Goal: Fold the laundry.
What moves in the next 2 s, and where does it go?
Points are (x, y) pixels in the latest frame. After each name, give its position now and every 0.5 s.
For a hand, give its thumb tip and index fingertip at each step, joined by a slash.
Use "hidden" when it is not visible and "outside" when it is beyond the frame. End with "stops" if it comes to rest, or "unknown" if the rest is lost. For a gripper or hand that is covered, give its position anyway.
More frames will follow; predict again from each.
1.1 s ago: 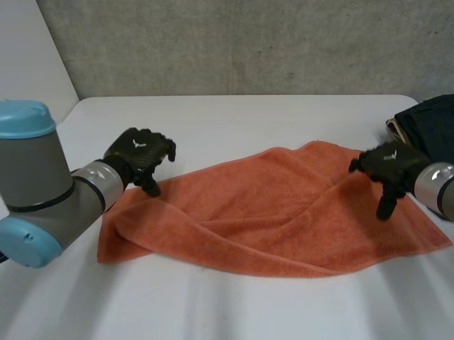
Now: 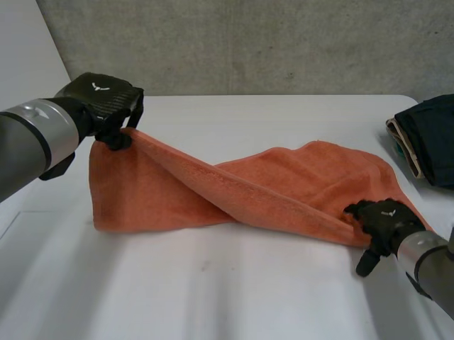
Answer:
orange towel: (248, 191) (238, 190) (262, 203) (250, 177) (238, 152)
left robot hand: (128, 142)/(131, 129) (111, 150)/(112, 138) (117, 197)/(125, 185) (105, 176)/(110, 163) (92, 155)/(96, 142)
right robot hand: (362, 273)/(345, 210) (394, 208)/(392, 195) (401, 203)/(387, 191) (377, 195)/(367, 182) (354, 187)/(347, 174)

